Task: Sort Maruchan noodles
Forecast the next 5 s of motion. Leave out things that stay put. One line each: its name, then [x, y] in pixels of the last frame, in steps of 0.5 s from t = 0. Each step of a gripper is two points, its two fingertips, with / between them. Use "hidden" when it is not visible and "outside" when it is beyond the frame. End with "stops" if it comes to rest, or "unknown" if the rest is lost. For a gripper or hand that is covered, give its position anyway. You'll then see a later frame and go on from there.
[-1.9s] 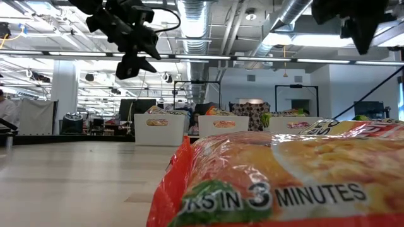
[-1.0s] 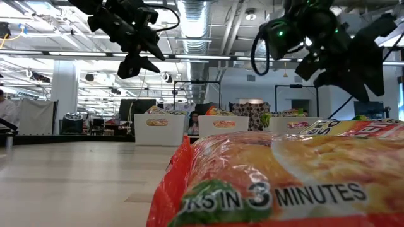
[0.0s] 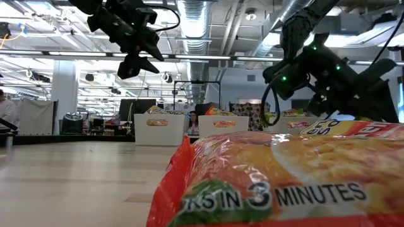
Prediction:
green and yellow Maruchan noodle packet: [380, 135] [377, 127] [375, 118] [364, 108] [325, 91] [285, 74] [287, 88] [291, 104] [291, 111] stops
robot's right gripper: [402, 122]/[387, 127] [400, 133]/[395, 134] outside [370, 94]/[370, 94] [319, 74]/[319, 74] [292, 64]/[293, 64] [293, 80]/[293, 80] [296, 95]/[296, 95] [295, 106]/[295, 105] [295, 106]/[295, 105] [289, 96]/[290, 94]

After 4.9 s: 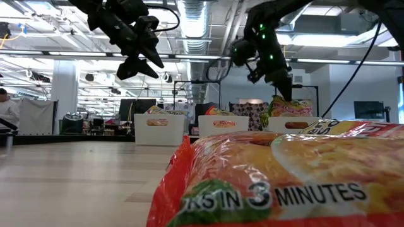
robot's left gripper: [158, 76]/[163, 67] [158, 76]/[163, 68] [158, 77]/[163, 69] [158, 78]/[163, 70] [158, 78]/[163, 70] [158, 78]/[163, 70] [159, 76]/[164, 68] [159, 77]/[163, 69] [158, 77]/[162, 69] [153, 81]/[157, 73] [153, 81]/[157, 73]
robot's right gripper: [292, 102]/[293, 100] [273, 94]/[276, 95] [275, 106]/[279, 106] [281, 117]/[284, 116] [269, 109]/[273, 110] [277, 84]/[279, 85] [290, 59]/[293, 61] [327, 75]/[333, 78] [344, 89]/[355, 91] [346, 116]/[365, 117] [354, 135]/[376, 136]

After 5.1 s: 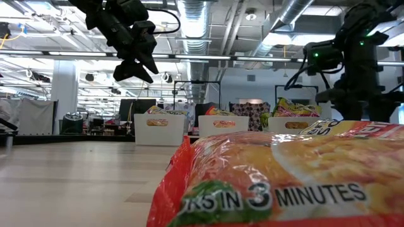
blue and yellow Maruchan noodle packet: hidden hidden hidden [289, 137] [278, 131] [260, 115] [229, 72] [223, 60] [223, 54] [221, 52] [218, 51]
robot's left gripper: [153, 81]/[157, 73] [153, 81]/[157, 73] [153, 81]/[157, 73] [153, 81]/[157, 73] [153, 81]/[157, 73] [153, 81]/[157, 73] [154, 79]/[158, 71] [168, 67]/[174, 54] [183, 49]/[188, 35] [190, 48]/[195, 34] [203, 55]/[207, 41]
robot's right gripper: [355, 138]/[377, 138] [348, 140]/[373, 143] [327, 144]/[352, 150] [321, 150]/[328, 152] [307, 137]/[307, 137] [280, 107]/[280, 107] [246, 64]/[246, 64] [241, 55]/[241, 55] [239, 49]/[239, 49] [237, 46]/[237, 46] [236, 44]/[236, 44]

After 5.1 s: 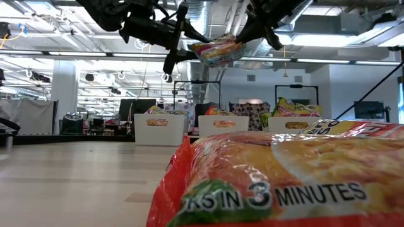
blue and yellow Maruchan noodle packet: [218, 51] [219, 51] [208, 58] [179, 75] [164, 93] [168, 109] [166, 110] stops
robot's left gripper: [204, 55]/[209, 41] [206, 49]/[208, 45] [203, 48]/[203, 47] [164, 64]/[164, 64] [158, 84]/[159, 84] [163, 100]/[163, 100] [157, 107]/[158, 106] [153, 109]/[155, 107] [153, 108]/[158, 102] [159, 94]/[165, 88] [171, 99]/[177, 93]
robot's right gripper: [235, 42]/[235, 42] [234, 41]/[235, 43] [238, 30]/[243, 39] [254, 13]/[258, 22] [254, 15]/[259, 24] [254, 15]/[259, 24] [254, 15]/[259, 24] [254, 15]/[259, 24] [254, 15]/[259, 24] [256, 18]/[260, 27] [256, 19]/[261, 28]

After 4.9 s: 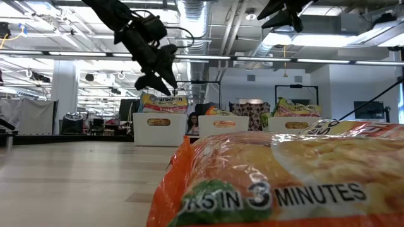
robot's left gripper: [171, 93]/[177, 87] [173, 103]/[179, 97] [177, 87]/[182, 79] [171, 91]/[175, 83] [157, 114]/[161, 109] [159, 118]/[165, 115] [166, 100]/[170, 94] [169, 51]/[172, 40] [158, 6]/outside outside outside
robot's right gripper: [256, 19]/[261, 28] [256, 19]/[261, 28] [257, 20]/[262, 29] [259, 23]/[263, 32] [259, 23]/[263, 31] [259, 23]/[263, 31] [259, 23]/[263, 32] [264, 18]/[268, 32] outside/[294, 24] [303, 16]/[304, 50] [317, 69]/[308, 109]

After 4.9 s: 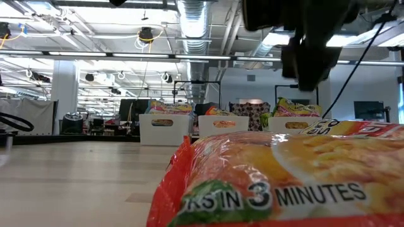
orange Maruchan chicken noodle packet: [303, 180] [303, 179] [309, 155] [303, 169] [252, 119] [229, 84] [223, 81] [223, 95] [221, 107] [221, 115] [221, 120]
robot's left gripper: outside outside outside outside outside [146, 8]/outside [150, 21]/[152, 11] [151, 32]/[155, 25] [150, 35]/[155, 28] [149, 38]/[155, 32] [145, 42]/[150, 37]
robot's right gripper: [316, 47]/[307, 90] [340, 124]/[322, 158] [350, 172]/[343, 185] [320, 149]/[319, 150] [265, 89]/[265, 90] [239, 65]/[239, 65] [231, 68]/[231, 68] [227, 76]/[227, 76] [226, 95]/[226, 95] [231, 106]/[231, 106] [230, 104]/[232, 105]

